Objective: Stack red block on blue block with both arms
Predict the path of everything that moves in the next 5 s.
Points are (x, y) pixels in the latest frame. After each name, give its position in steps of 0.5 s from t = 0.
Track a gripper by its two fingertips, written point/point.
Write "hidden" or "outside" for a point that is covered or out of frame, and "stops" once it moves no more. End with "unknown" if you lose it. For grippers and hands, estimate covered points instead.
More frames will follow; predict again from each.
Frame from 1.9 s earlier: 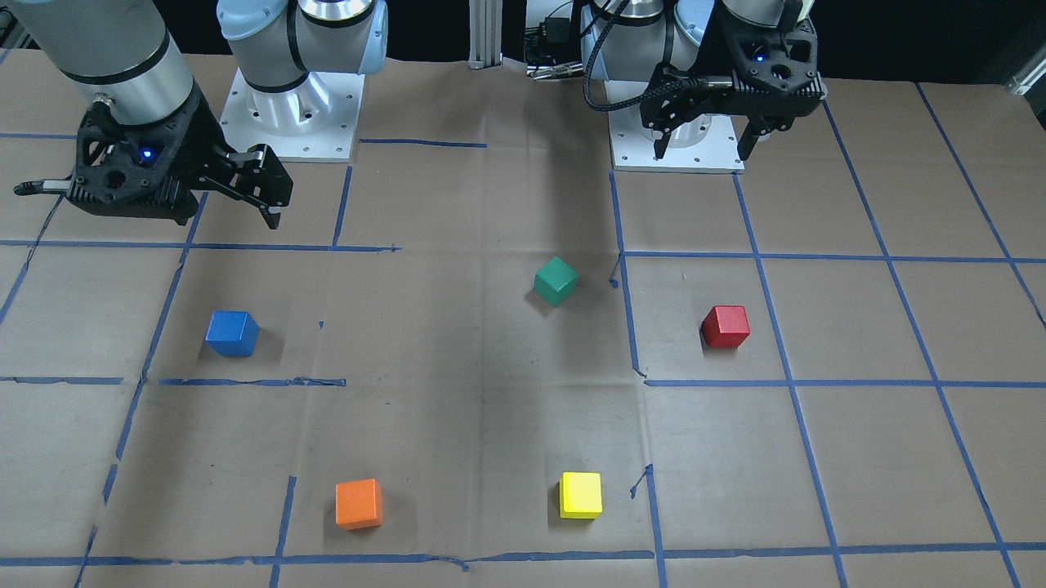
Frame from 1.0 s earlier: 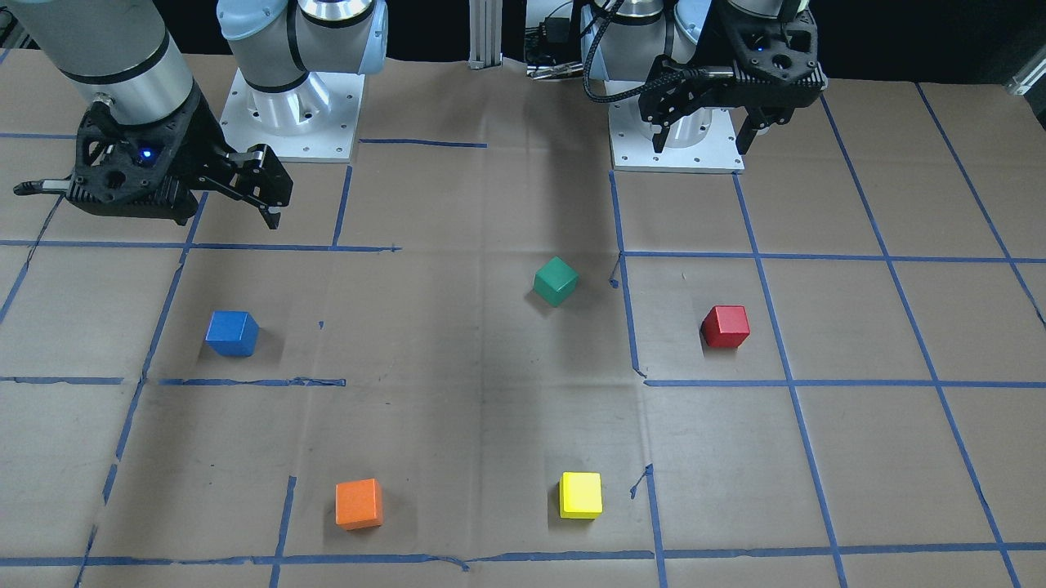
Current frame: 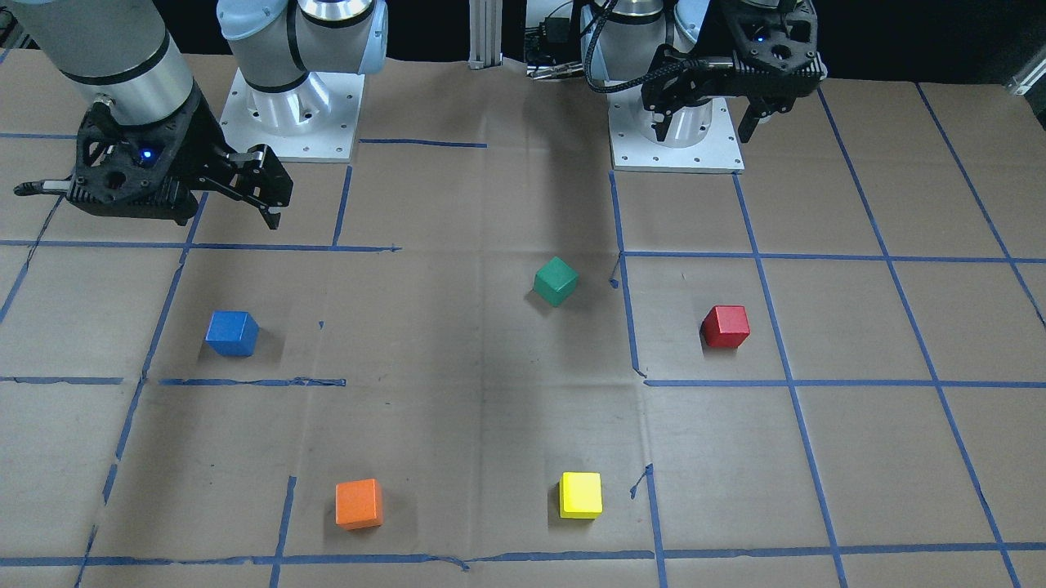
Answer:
red block: (726, 327) (726, 327) (726, 327) (726, 327) (726, 327) (726, 327) (726, 327) (726, 327) (721, 324) (636, 335) (529, 358)
robot's left gripper: (738, 140)/(662, 139) (760, 175)/(689, 168) (789, 248)/(725, 242) (781, 299)/(721, 288) (771, 330)/(714, 322) (755, 328)/(702, 323) (748, 330)/(696, 325) (740, 332)/(706, 331) (737, 325)/(705, 327) (644, 332)/(608, 332) (508, 374)/(470, 372)

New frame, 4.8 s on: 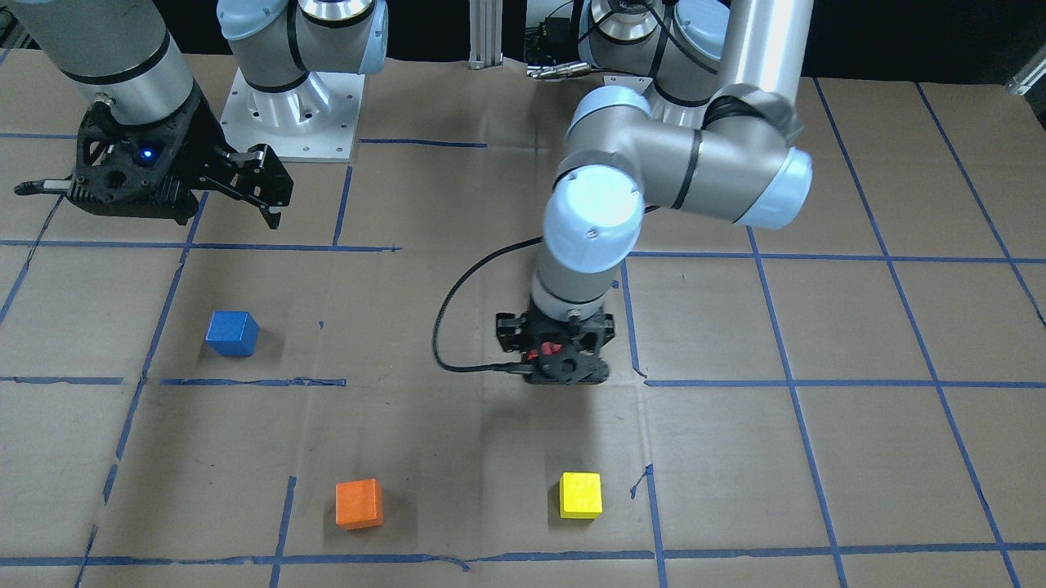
red block: (552, 346) (500, 371) (467, 386) stops
robot's left gripper: (566, 354)/(528, 354) (489, 379)/(453, 376) (484, 388)/(449, 384) (492, 386)/(441, 382) (507, 364)/(442, 359) (628, 272)/(553, 264) (760, 175)/(683, 160) (771, 184)/(696, 170) (752, 183)/(674, 166) (745, 176)/(667, 160) (744, 174)/(666, 158)
robot's right gripper: (274, 222)/(191, 218) (274, 222)/(191, 218) (274, 222)/(191, 218) (273, 222)/(190, 218) (271, 219)/(188, 215) (271, 219)/(187, 214) (312, 242)/(233, 239) (433, 298)/(359, 298) (503, 337)/(435, 335) (508, 370)/(447, 367) (501, 377)/(442, 372)

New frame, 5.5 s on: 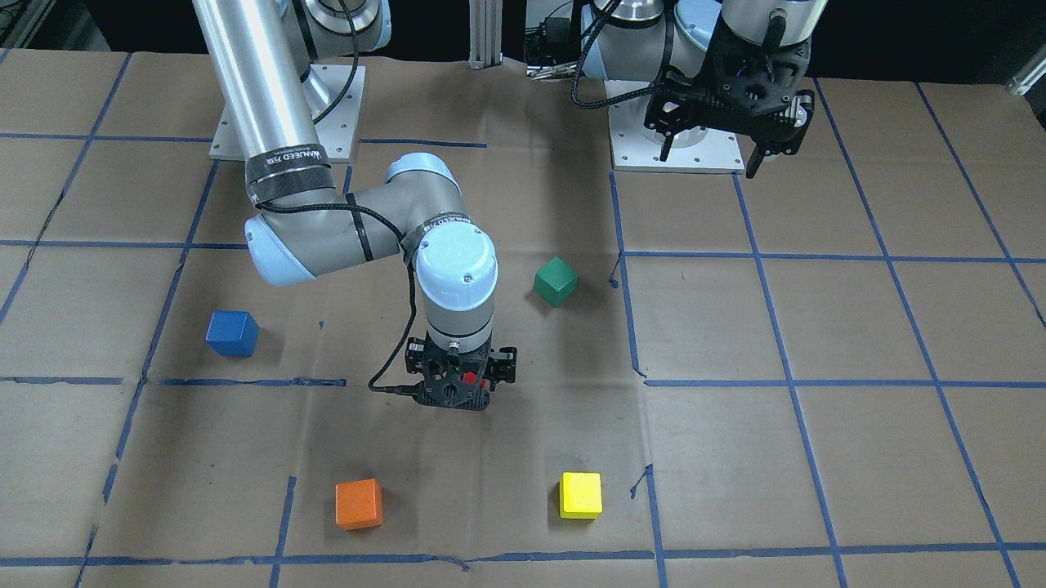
red block: (467, 381) (467, 381) (462, 374) (438, 356) (368, 322) (257, 277) (205, 267) (204, 286) (203, 305) (206, 314) (211, 321)
robot's left gripper: (744, 173)/(667, 157) (744, 173)/(667, 158) (744, 174)/(667, 158) (745, 173)/(667, 158) (747, 173)/(669, 157) (730, 176)/(655, 158) (724, 179)/(650, 160) (727, 173)/(652, 154) stops
robot's right gripper: (493, 384)/(436, 378) (486, 384)/(448, 381) (482, 386)/(447, 382) (470, 364)/(431, 360) (396, 328)/(353, 323) (282, 279)/(237, 276) (204, 257)/(161, 255) (217, 277)/(177, 276) (223, 307)/(184, 306) (233, 312)/(195, 312) (234, 323)/(196, 323)

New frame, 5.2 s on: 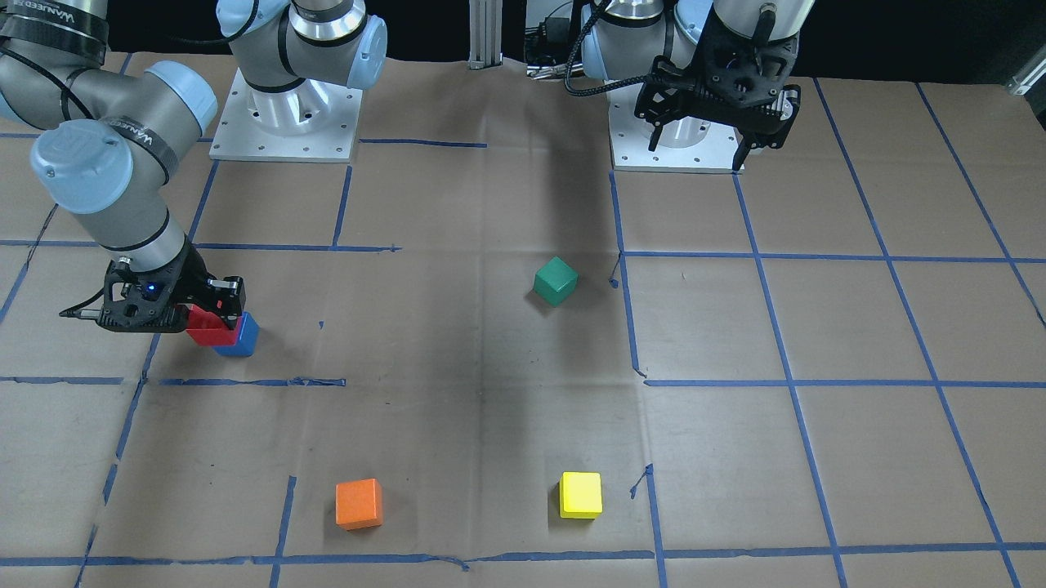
robot's right gripper: (233, 325)/(196, 325) (239, 325)/(201, 326) (238, 323)/(200, 324) (238, 322)/(201, 323) (239, 320)/(202, 320) (238, 319)/(201, 318) (237, 319)/(200, 318) (242, 317)/(183, 314) (226, 301)/(159, 298) (216, 263)/(140, 259) (248, 213)/(165, 209)

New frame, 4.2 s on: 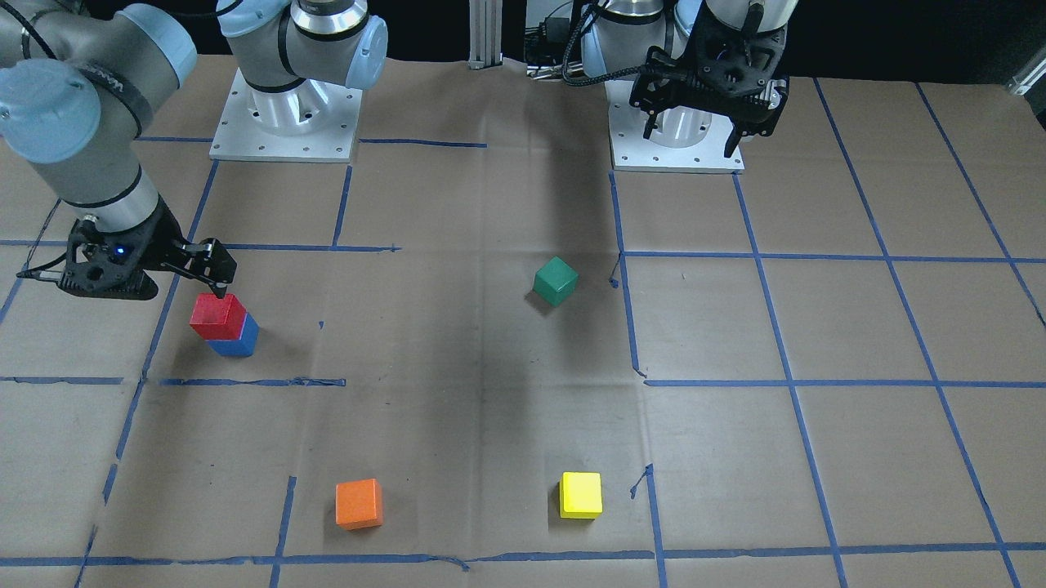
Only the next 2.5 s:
robot's right gripper: (216, 283)/(145, 280) (232, 245)/(152, 240) (260, 204)/(177, 201) (262, 204)/(176, 202) (270, 205)/(184, 204) (270, 208)/(184, 207)

